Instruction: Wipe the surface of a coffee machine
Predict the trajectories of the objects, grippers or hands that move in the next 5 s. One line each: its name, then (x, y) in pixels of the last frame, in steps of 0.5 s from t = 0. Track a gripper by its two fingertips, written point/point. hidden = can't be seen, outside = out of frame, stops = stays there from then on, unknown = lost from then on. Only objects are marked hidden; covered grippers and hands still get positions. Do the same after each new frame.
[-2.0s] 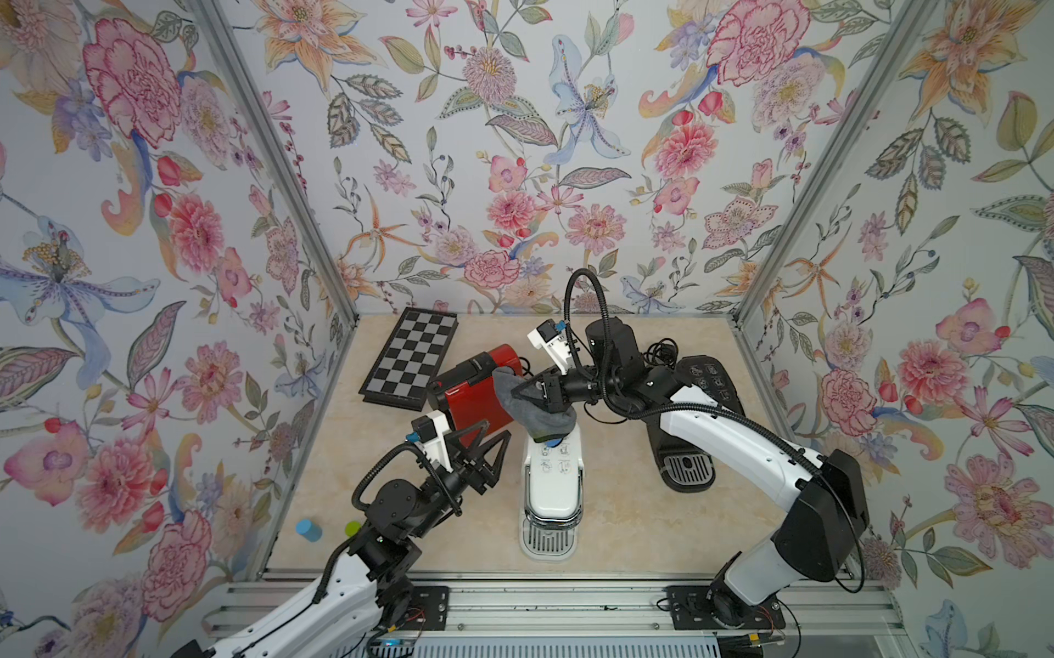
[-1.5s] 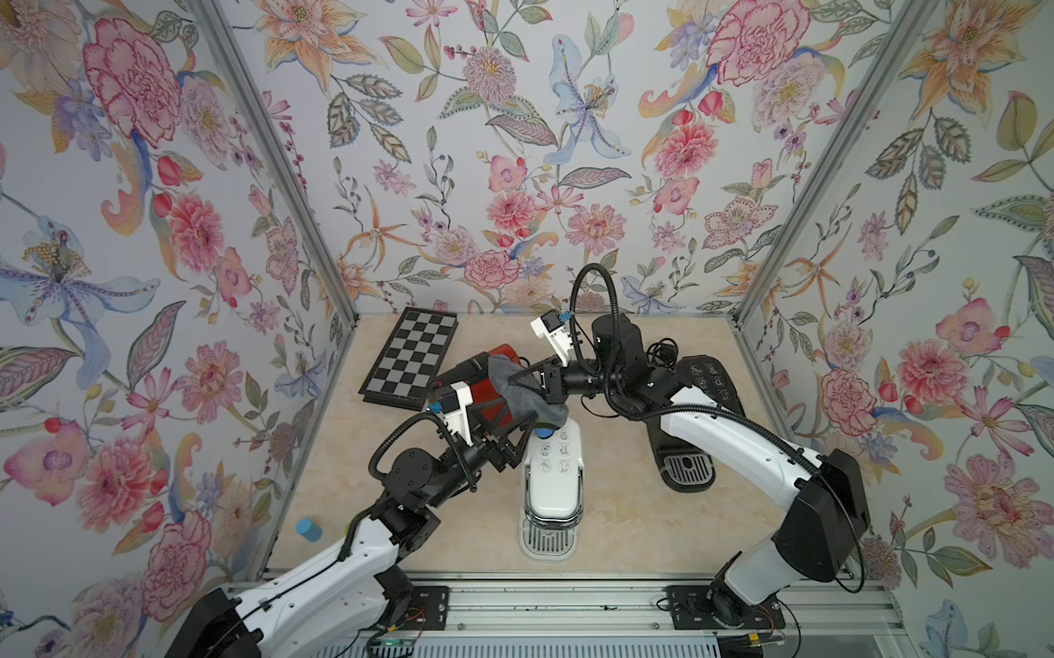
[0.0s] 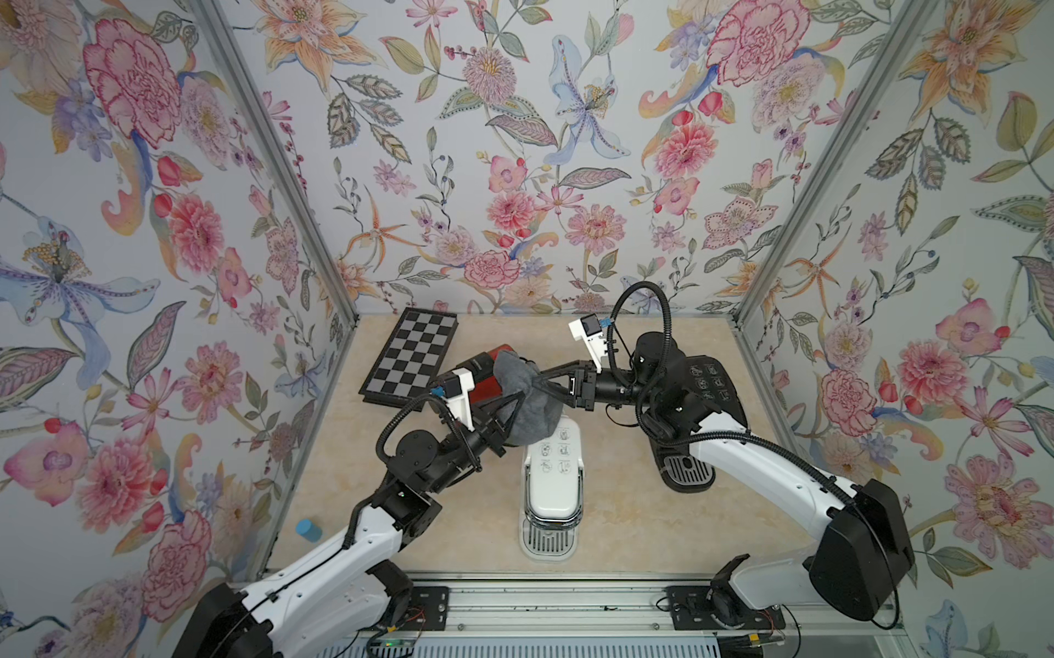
grey and blue cloth: (527, 400) (510, 426) (512, 459) (512, 484) (519, 489) (527, 492) (529, 489) (537, 475) (532, 455) (542, 456) (567, 467)
white coffee machine: (552, 487) (553, 487) (560, 486) (566, 491) (575, 493) (585, 495) (585, 495) (586, 493) (582, 477) (581, 450) (585, 429)
robot's left gripper: (520, 392)/(522, 393) (506, 425)/(509, 426) (518, 463)/(520, 464) (519, 481)/(521, 482) (528, 493)/(531, 494) (537, 488)/(539, 489) (539, 483)/(541, 484) (547, 470)/(549, 470) (540, 450)/(543, 450) (530, 447)/(532, 448) (567, 438)/(569, 438)
robot's right gripper: (534, 381)/(537, 377) (549, 399)/(554, 396) (551, 404)/(557, 401) (545, 412)/(552, 408) (554, 422)/(562, 416) (618, 474)/(625, 474) (596, 527)/(597, 527) (583, 516)/(583, 516) (576, 496)/(576, 496) (574, 449)/(574, 449) (588, 443)/(588, 443)

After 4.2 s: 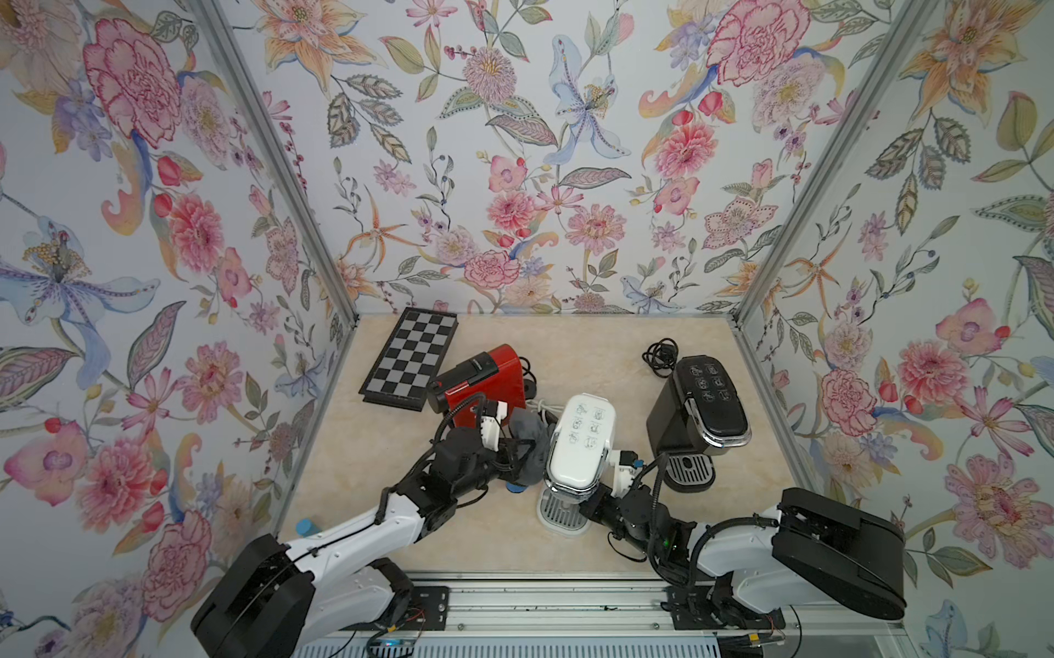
grey and blue cloth: (527, 449) (552, 460) (574, 469) (583, 471) (583, 468) (591, 474) (590, 475) (584, 468) (587, 470) (581, 466) (573, 461)
white coffee machine: (578, 462) (583, 441) (588, 424) (596, 421) stops
robot's left gripper: (531, 443)/(534, 443) (536, 447)/(538, 447) (581, 442)/(583, 442) (578, 447)/(581, 447) (586, 436)/(588, 436) (600, 446)/(602, 446) (588, 452)/(591, 452) (580, 439)/(582, 439) (591, 440)/(593, 440) (594, 449)/(596, 449) (576, 436)/(578, 436)
robot's right gripper: (571, 481)/(571, 481) (573, 443)/(573, 443) (607, 440)/(607, 440) (614, 447)/(614, 447) (620, 444)/(620, 444) stops

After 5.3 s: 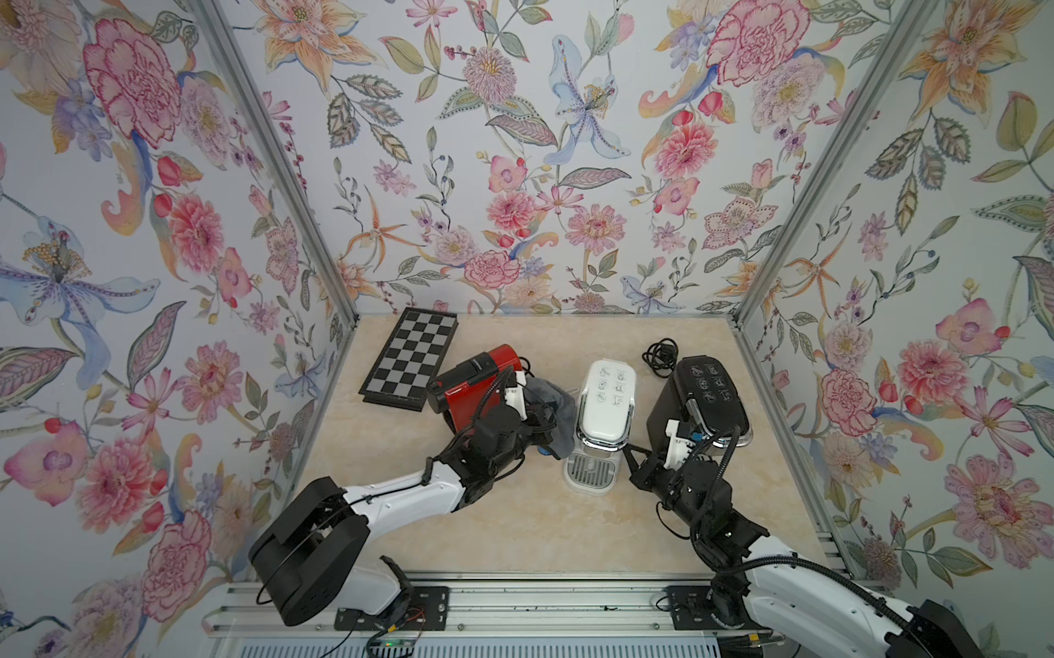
grey and blue cloth: (552, 416) (558, 404) (560, 412) (563, 435) (574, 441) (589, 464) (594, 467) (602, 476) (600, 480) (581, 470) (614, 478)
robot's left gripper: (552, 405)/(555, 404) (573, 384)/(576, 384) (574, 394)/(577, 395) (573, 425)/(575, 425) (580, 426)/(582, 426) (606, 443)/(609, 443) (597, 446)/(600, 446) (608, 463)/(611, 463) (607, 469)/(609, 469) (581, 457)/(584, 456) (622, 460)/(625, 459)

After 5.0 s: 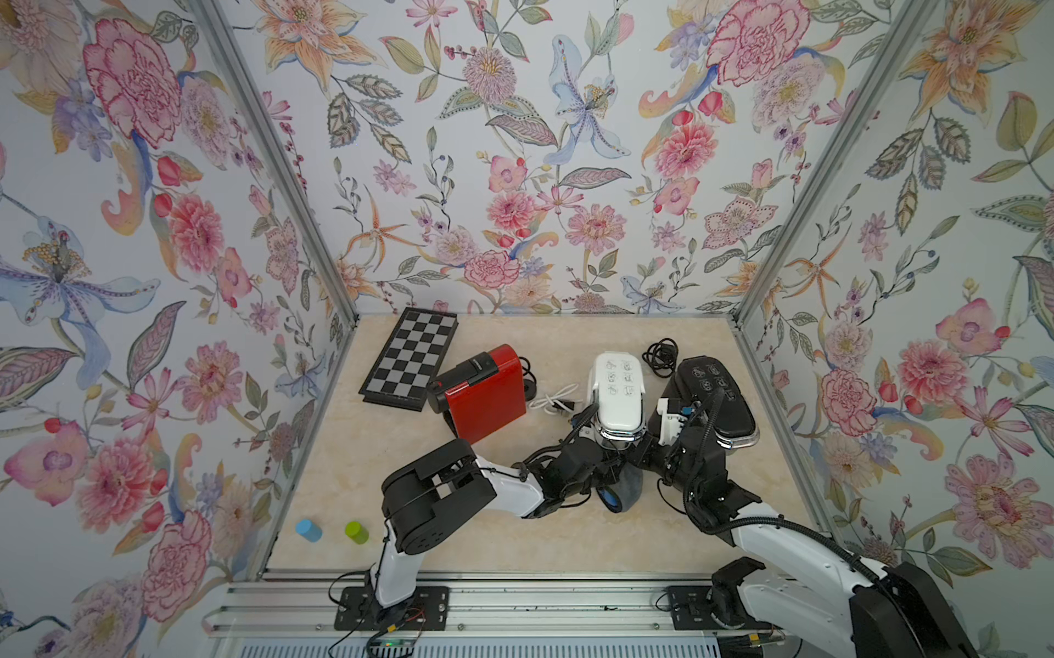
grey and blue cloth: (616, 479) (598, 470) (594, 469) (603, 475) (575, 462) (540, 434) (530, 447) (524, 456) (519, 464) (514, 471) (503, 472)
robot's left gripper: (622, 460)/(625, 459) (585, 456)/(587, 456) (610, 453)/(612, 452) (605, 459)/(608, 458) (575, 448)/(577, 447) (539, 421)/(542, 420) (527, 435)/(531, 434) (515, 443)/(519, 443) (504, 460)/(527, 460) (508, 450)/(534, 451) (479, 443)/(507, 442)
robot's right gripper: (620, 431)/(621, 432) (620, 431)/(621, 431) (621, 432)/(622, 432) (620, 433)/(621, 433) (619, 433)/(621, 434) (621, 434)/(626, 436) (621, 439)/(629, 440) (627, 442)/(636, 443) (629, 453)/(640, 454) (632, 464)/(644, 465) (637, 455)/(651, 455)

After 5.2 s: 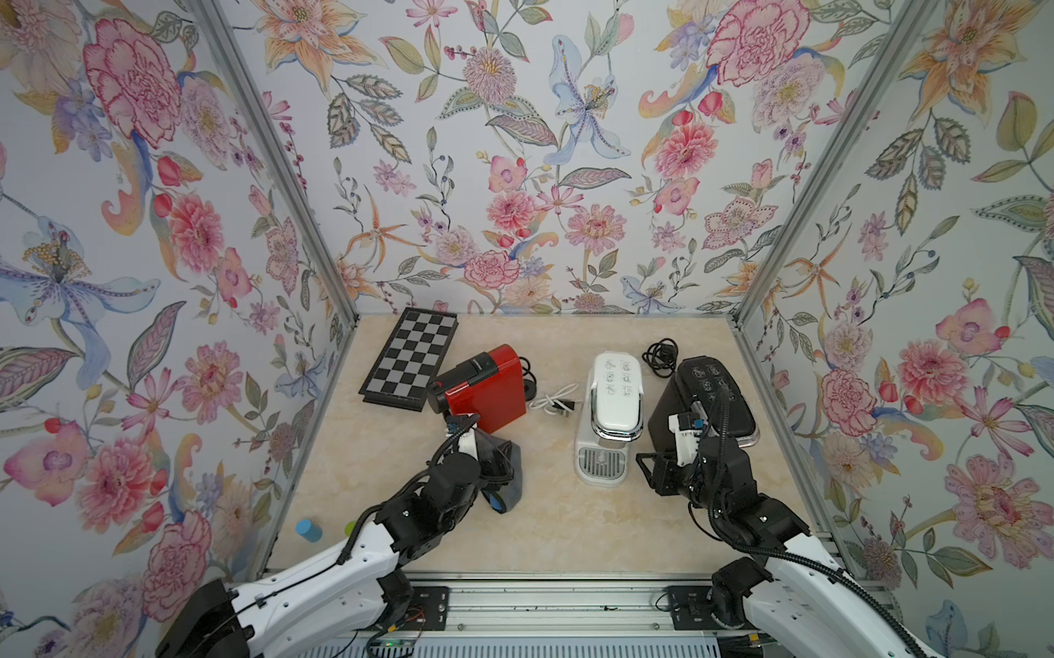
robot's left gripper: (479, 444)/(510, 444) (489, 458)/(521, 462) (473, 478)/(509, 483) (489, 457)/(524, 458) (491, 454)/(524, 454) (489, 452)/(522, 452) (485, 454)/(518, 453) (467, 442)/(500, 438) (449, 446)/(482, 440) (402, 443)/(437, 429) (352, 457)/(396, 431)
robot's right gripper: (637, 457)/(652, 456) (636, 461)/(650, 460) (632, 464)/(646, 463) (571, 500)/(581, 491) (512, 511)/(525, 499) (507, 476)/(517, 469) (501, 489)/(505, 486) (531, 471)/(532, 470) (526, 474)/(541, 465) (593, 470)/(612, 461) (687, 433)/(710, 442)

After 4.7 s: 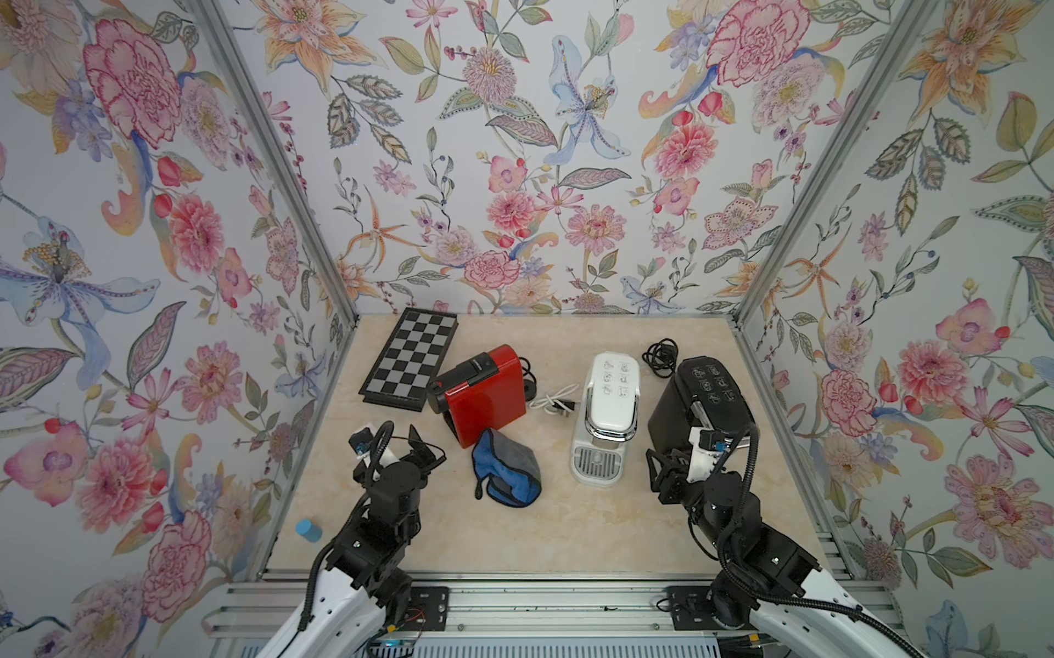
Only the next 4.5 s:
black coffee machine: (702, 419) (720, 413) (727, 403) (726, 400) (724, 405) (725, 405) (733, 397) (741, 391) (744, 389) (750, 386)
robot's left gripper: (374, 447)/(412, 427) (343, 461)/(386, 433) (338, 453)/(382, 428) (338, 451)/(382, 429) (349, 426)/(393, 409) (357, 419)/(402, 408) (364, 417)/(409, 408) stops
robot's right gripper: (648, 452)/(671, 453) (694, 417)/(717, 427) (688, 429)/(711, 442) (692, 421)/(717, 433) (677, 421)/(704, 428) (671, 412)/(705, 412) (655, 420)/(694, 414) (650, 409)/(685, 397) (654, 410)/(688, 401) (661, 409)/(700, 406)

